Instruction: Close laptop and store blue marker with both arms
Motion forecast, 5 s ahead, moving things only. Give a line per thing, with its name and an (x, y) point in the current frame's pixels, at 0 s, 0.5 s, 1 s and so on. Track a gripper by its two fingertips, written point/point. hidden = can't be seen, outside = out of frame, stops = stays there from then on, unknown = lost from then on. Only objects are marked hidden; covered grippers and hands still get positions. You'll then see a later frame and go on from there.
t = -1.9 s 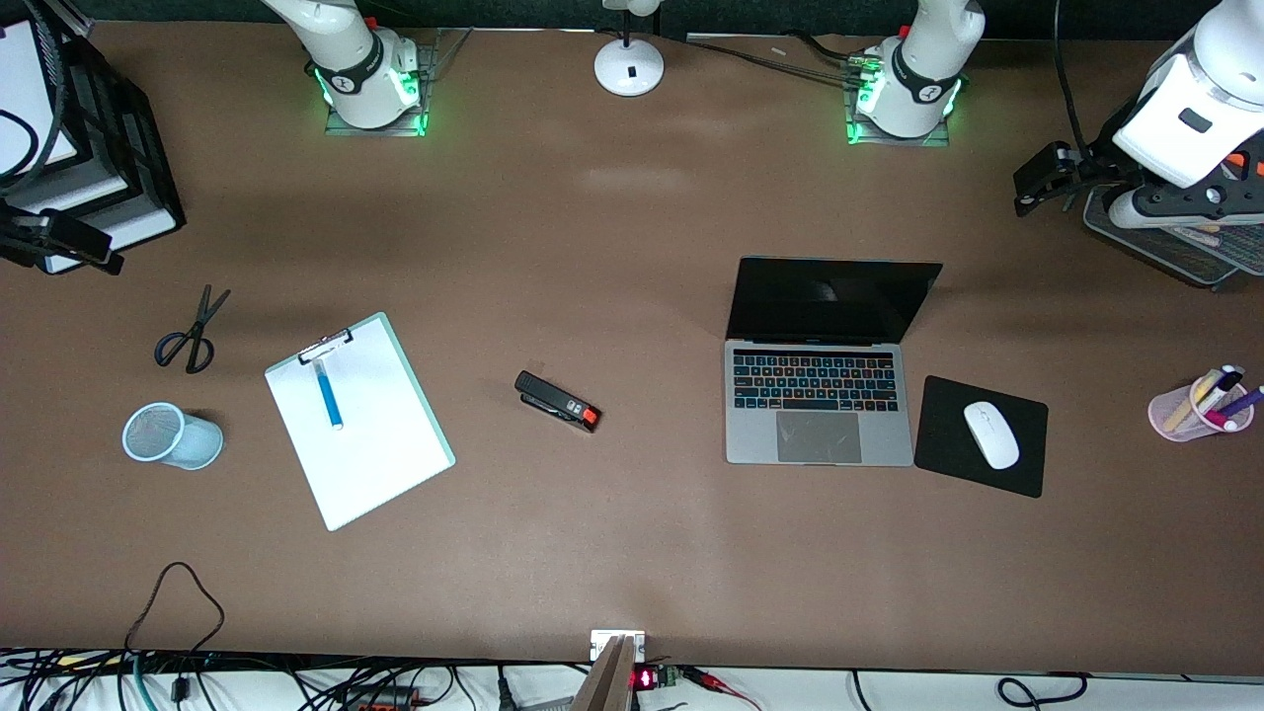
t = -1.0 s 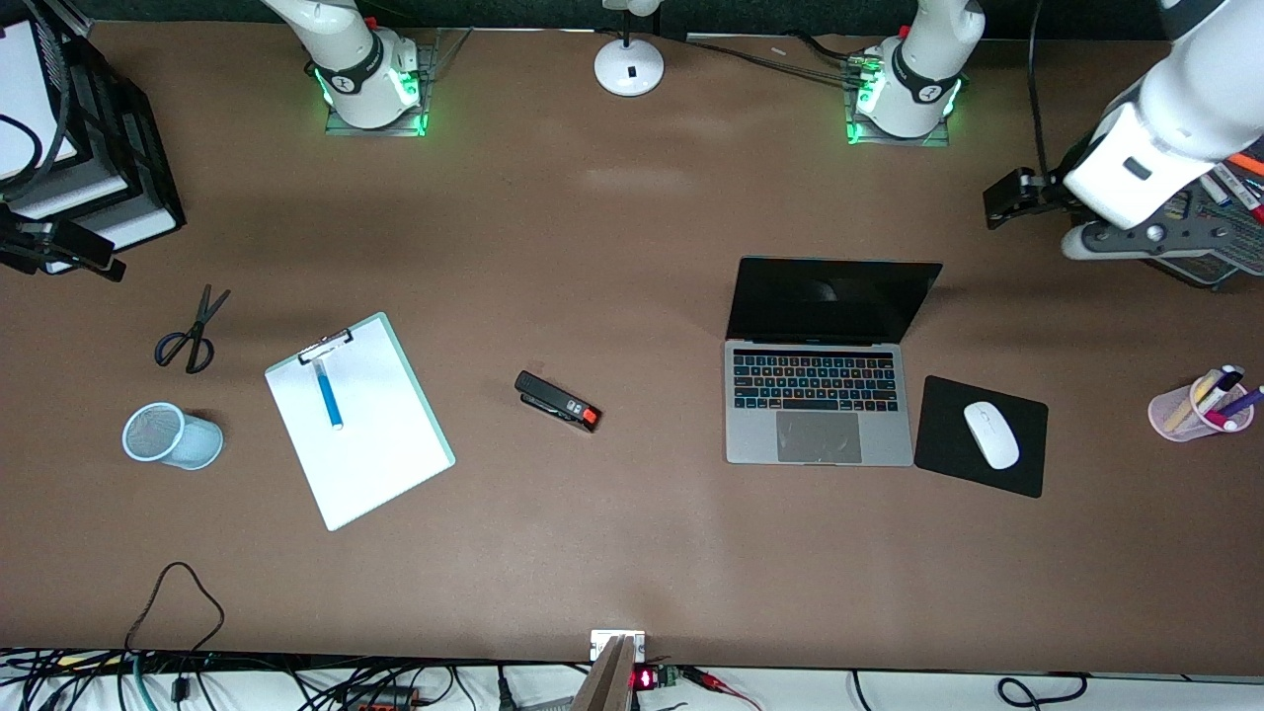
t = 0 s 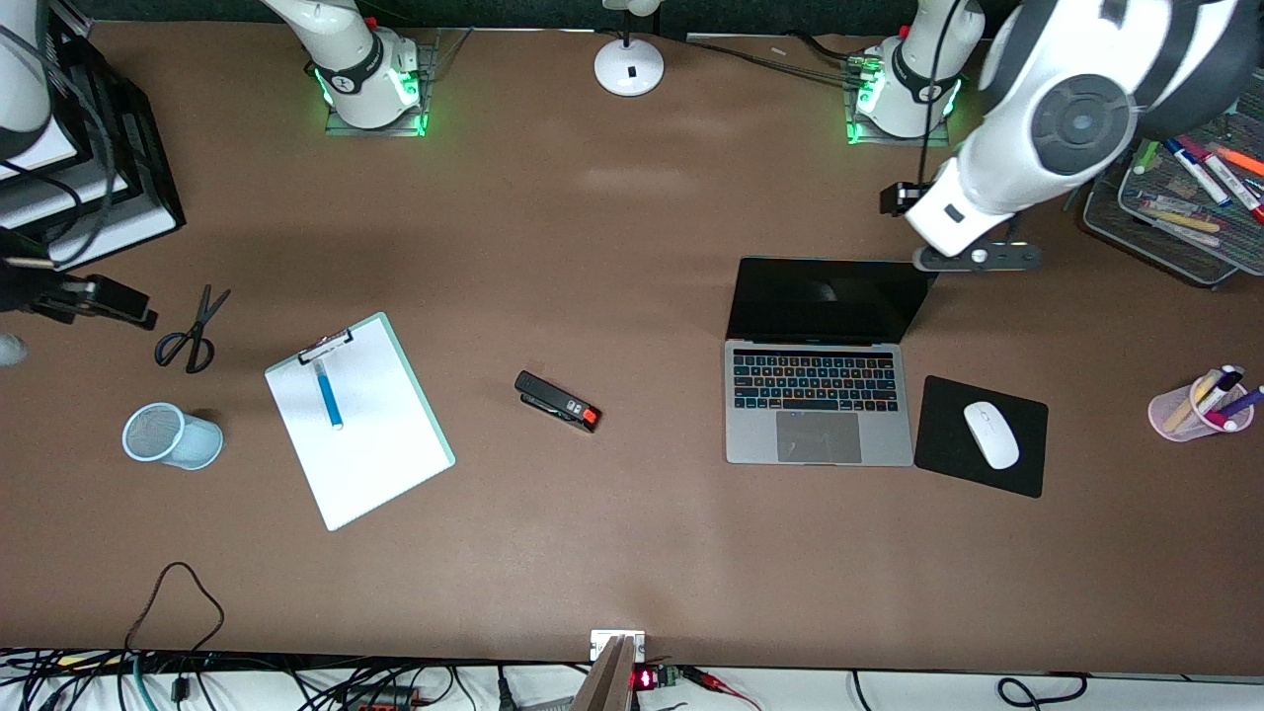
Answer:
silver laptop: (824, 359) (824, 359) (824, 359) (824, 362) (819, 379) (818, 401) stops
robot's left gripper: (897, 209)/(965, 208) (866, 211)/(929, 210) (851, 236)/(911, 235) (840, 259)/(898, 258) (842, 288)/(901, 287) (833, 341)/(889, 339) (825, 382)/(877, 378) (815, 410)/(864, 405) (817, 424)/(868, 422) (855, 437)/(911, 434) (927, 433)/(991, 430)
robot's right gripper: (75, 316)/(148, 322) (152, 356)/(219, 358) (213, 401)/(274, 395) (267, 418)/(323, 409) (291, 414)/(344, 403) (294, 420)/(344, 405) (304, 424)/(343, 411) (309, 426)/(342, 414) (316, 428)/(345, 416) stops

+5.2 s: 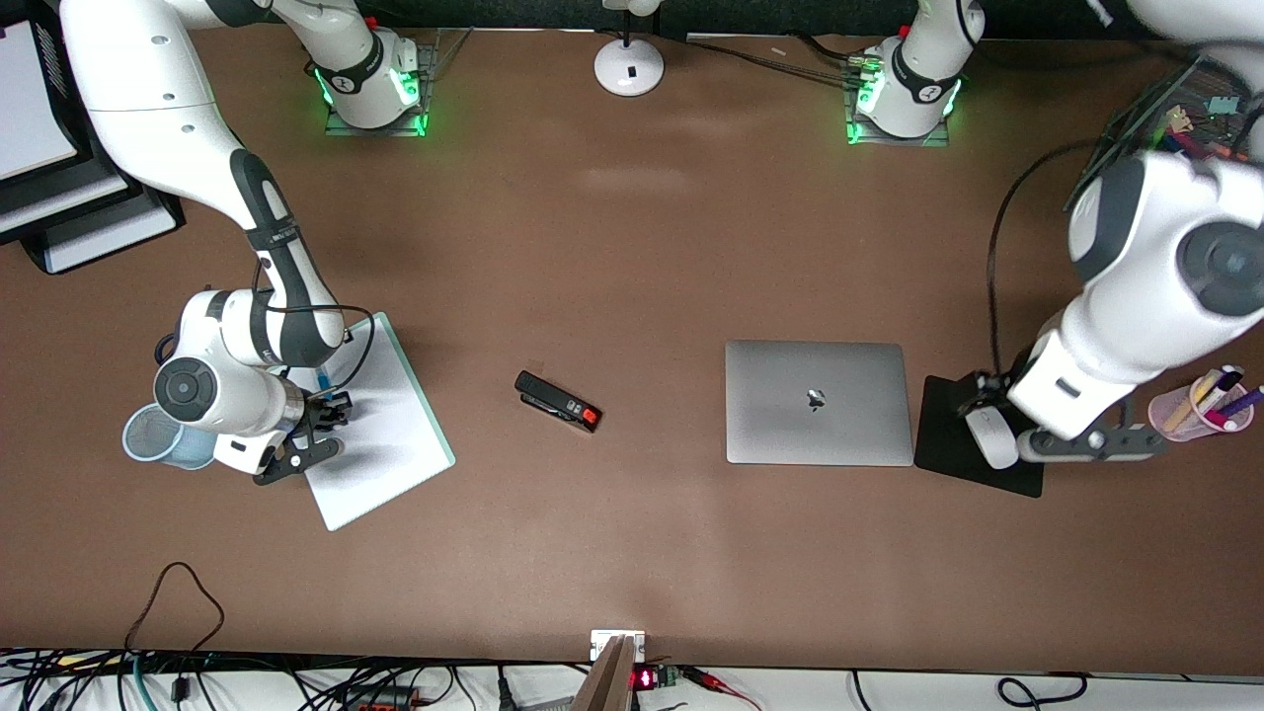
blue marker: (328, 395) (328, 395) (305, 406) (246, 421) (209, 429) (189, 424) (173, 412) (168, 408) (174, 416) stops
robot's left gripper: (959, 410)/(1031, 408) (1014, 317)/(1100, 312) (1017, 258)/(1108, 254) (1045, 221)/(1133, 220) stops
robot's right gripper: (327, 427)/(342, 420) (331, 426)/(340, 422) (311, 442)/(321, 437) (260, 448)/(270, 441) (212, 446)/(219, 435) (195, 419)/(199, 406) (158, 402)/(161, 390) (174, 409)/(177, 397) (176, 415)/(180, 404) stops

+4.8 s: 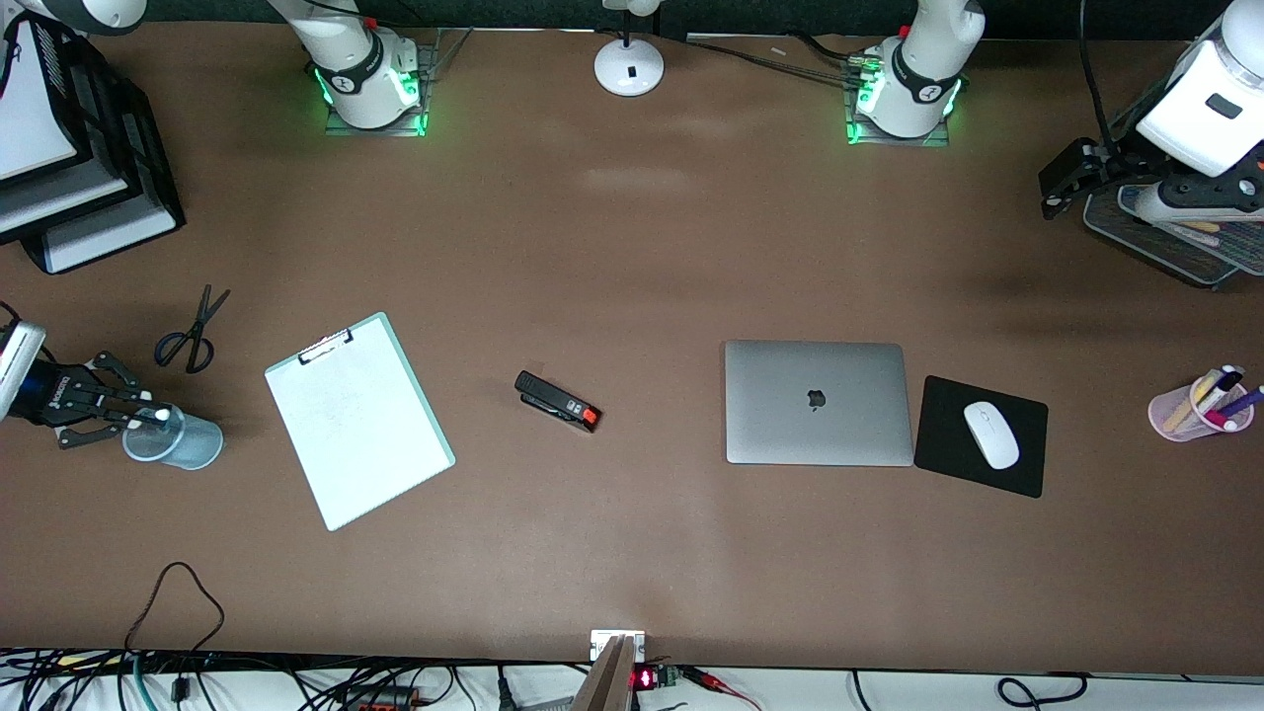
robot's left gripper: (1047, 213)/(1134, 212) (1047, 214)/(1134, 213) (1047, 214)/(1134, 213) (1047, 214)/(1134, 213) (1046, 215)/(1133, 214) (1043, 216)/(1130, 216) (1043, 221)/(1129, 221) (1039, 223)/(1126, 223) (1034, 222)/(1121, 223) (1028, 221)/(1115, 222) (1020, 220)/(1107, 222)
robot's right gripper: (170, 422)/(174, 411) (169, 422)/(173, 410) (175, 422)/(179, 411) (179, 425)/(183, 414) (178, 425)/(183, 414) (143, 442)/(165, 394) (92, 419)/(114, 359) (72, 401)/(102, 335) (133, 394)/(170, 340) (157, 376)/(217, 344) (88, 304)/(166, 299)

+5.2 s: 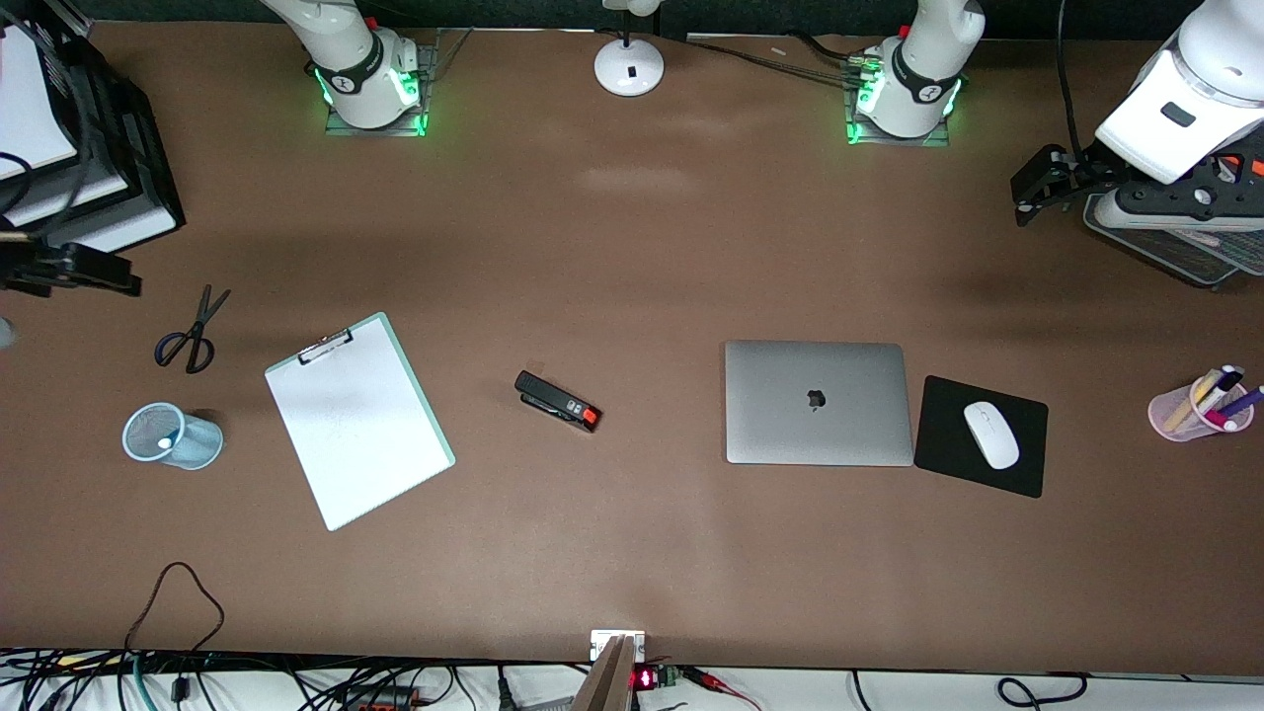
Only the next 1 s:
robot's right gripper: (53, 288)/(134, 287) (33, 251)/(115, 254) (27, 237)/(108, 244)

